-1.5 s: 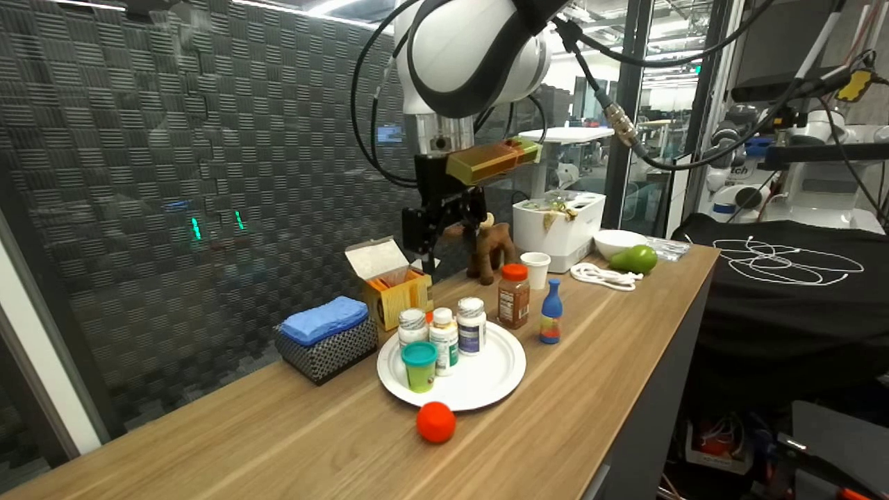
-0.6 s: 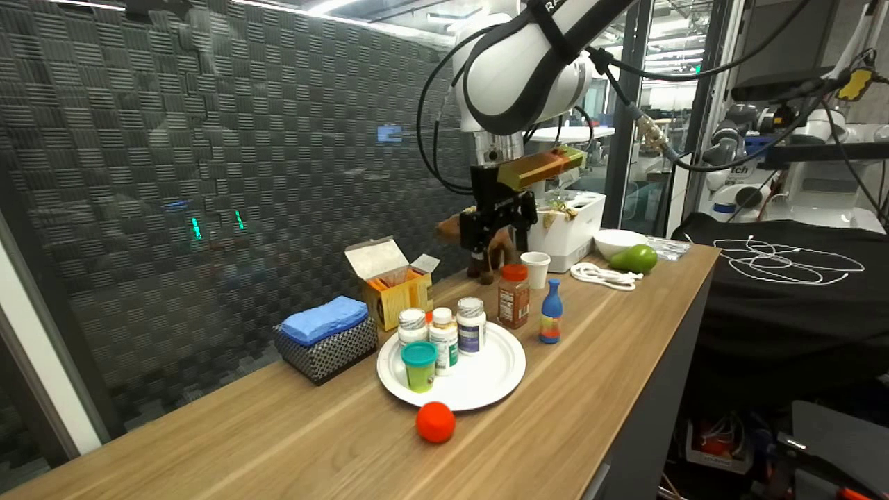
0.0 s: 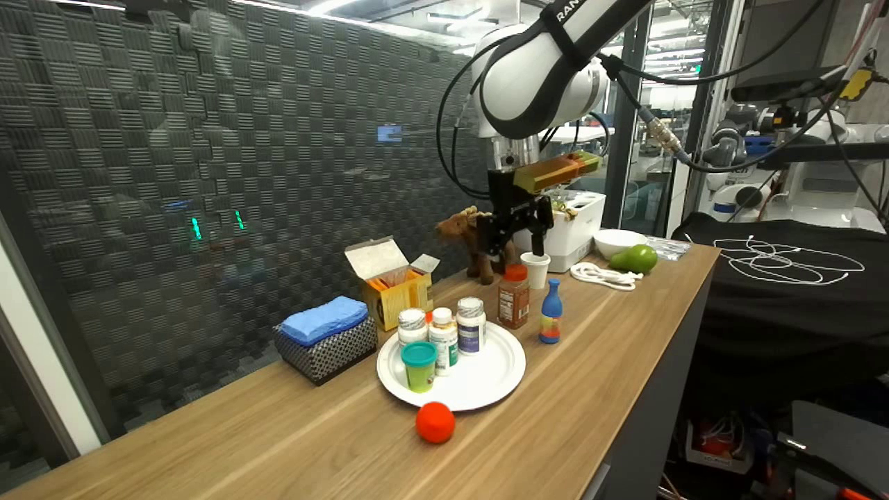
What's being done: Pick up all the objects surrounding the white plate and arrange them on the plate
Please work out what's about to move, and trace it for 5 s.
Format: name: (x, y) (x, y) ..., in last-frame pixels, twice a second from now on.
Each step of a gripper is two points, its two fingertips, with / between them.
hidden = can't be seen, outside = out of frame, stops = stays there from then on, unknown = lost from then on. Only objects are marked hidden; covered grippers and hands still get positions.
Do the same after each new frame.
spice jar with red lid: (514, 296) (513, 296) (513, 297) (502, 270) (493, 260) (499, 291) (507, 326) (502, 330) (497, 333) (492, 333) (486, 334)
gripper: (538, 257)/(503, 274) (530, 270)/(511, 279) (528, 270)/(510, 279) (520, 244)/(500, 252) (511, 224)/(488, 233) (517, 250)/(492, 263) (523, 288)/(501, 302) (511, 298)/(491, 312) (505, 295)/(487, 309) (502, 295)/(484, 309) (498, 295)/(479, 308)

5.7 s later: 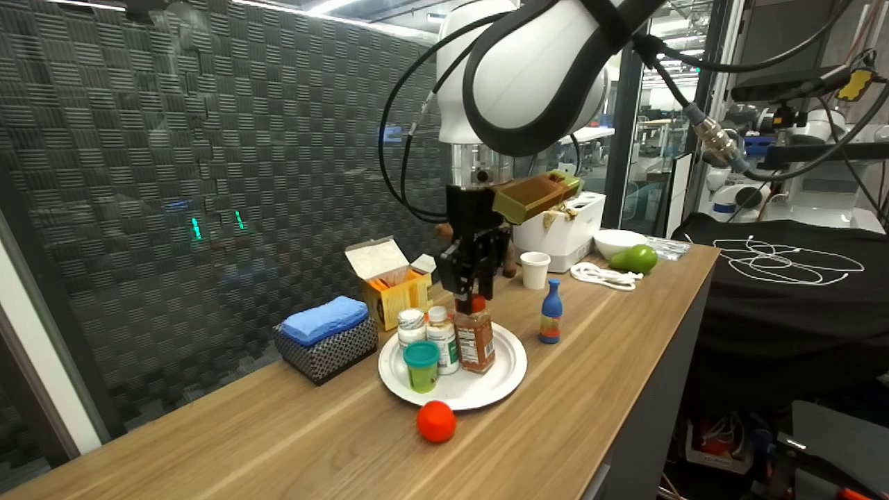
blue toy bottle: (551, 312) (551, 312) (551, 312) (551, 312) (551, 312) (551, 312) (551, 312) (544, 304) (529, 291) (508, 294) (502, 307)
gripper: (485, 299)/(467, 312) (485, 299)/(468, 313) (502, 303)/(480, 324) (535, 258)/(500, 280) (571, 260)/(533, 276) (573, 275)/(534, 291) (565, 287)/(542, 296) (559, 288)/(551, 292) (534, 265)/(525, 268) (517, 269)/(508, 272) (512, 280)/(503, 284)

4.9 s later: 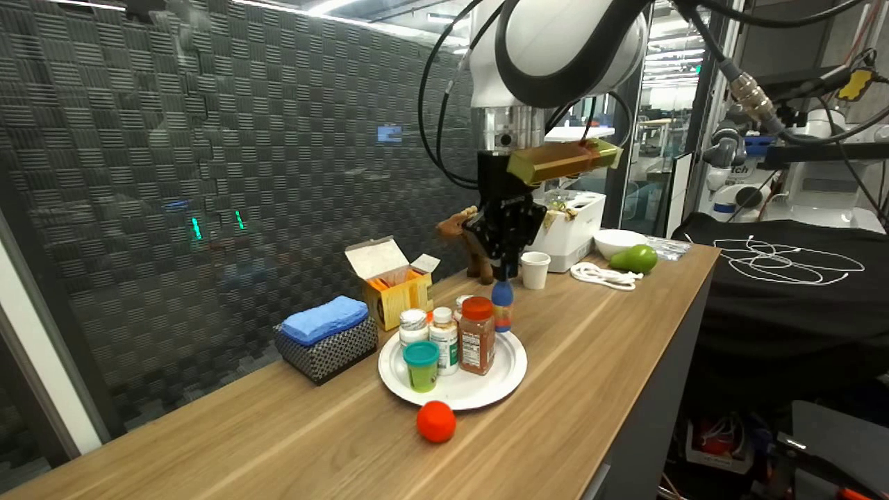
blue toy bottle: (501, 301) (504, 321) (501, 323) (497, 326) (492, 326) (490, 326) (496, 324) (519, 314) (539, 301) (551, 292) (554, 286)
gripper: (511, 276)/(502, 280) (513, 293)/(504, 297) (508, 295)/(499, 299) (505, 302)/(496, 305) (498, 303)/(489, 307) (505, 293)/(475, 306) (505, 274)/(463, 291) (499, 268)/(456, 286) (504, 262)/(463, 283) (538, 232)/(507, 255) (559, 255)/(538, 279)

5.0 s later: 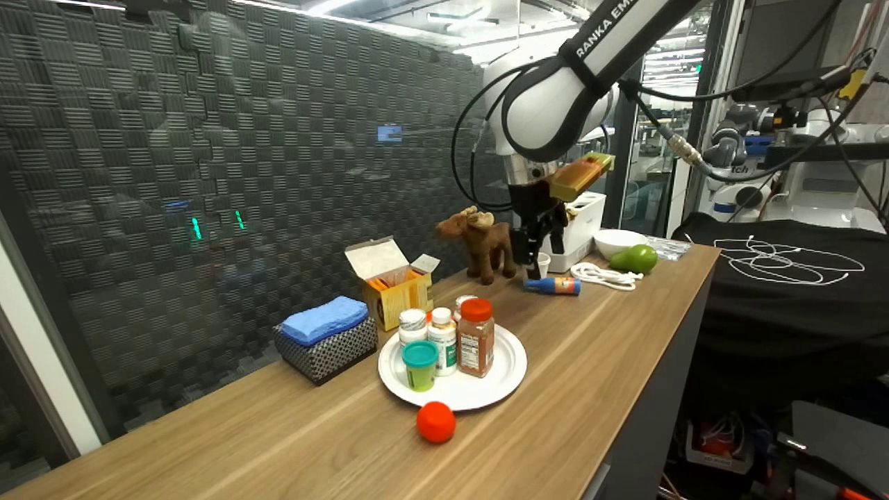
blue toy bottle: (554, 286) (554, 286) (555, 287) (556, 287) (557, 290) (545, 284) (515, 250) (484, 272) (473, 314) (481, 343) (476, 353)
gripper: (559, 255)/(538, 279) (568, 262)/(552, 285) (566, 265)/(553, 288) (565, 277)/(558, 291) (564, 285)/(560, 294) (554, 283)/(549, 295) (522, 237)/(517, 251) (485, 261)/(487, 276) (472, 306)/(481, 323) (481, 335)/(491, 350) (479, 347)/(488, 362)

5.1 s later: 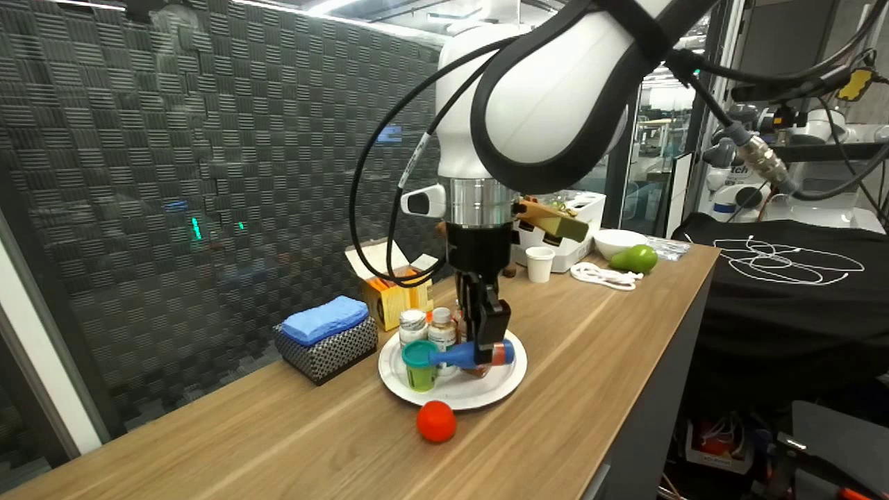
blue toy bottle: (474, 354) (465, 351) (464, 358) (458, 381) stops
gripper: (475, 347)/(483, 361) (465, 344)/(473, 357) (465, 343)/(475, 358) (462, 331)/(484, 363) (460, 317)/(481, 349) (457, 304)/(454, 343) (471, 336)/(436, 384) (488, 383)/(439, 435) (487, 403)/(442, 457) (458, 400)/(414, 451) (449, 408)/(428, 431)

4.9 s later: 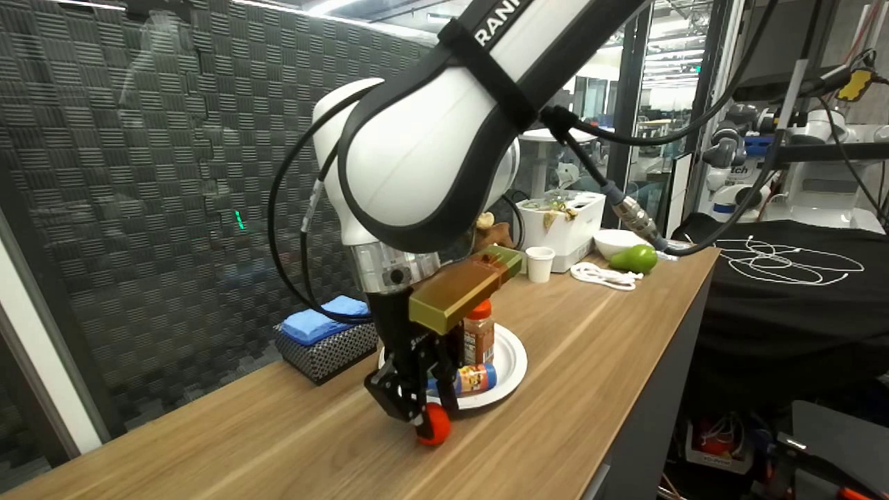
red ball: (432, 425) (433, 422) (429, 395) (463, 370) (504, 346) (532, 326) (512, 326) (496, 331) (492, 345) stops
gripper: (450, 409)/(428, 434) (450, 406)/(432, 428) (446, 384)/(427, 405) (483, 344)/(463, 362) (544, 329)/(523, 342) (552, 320)/(531, 329) (527, 323)/(506, 331) (515, 322)/(495, 329) (522, 324)/(486, 336) (519, 286)/(476, 304) (546, 209)/(509, 233)

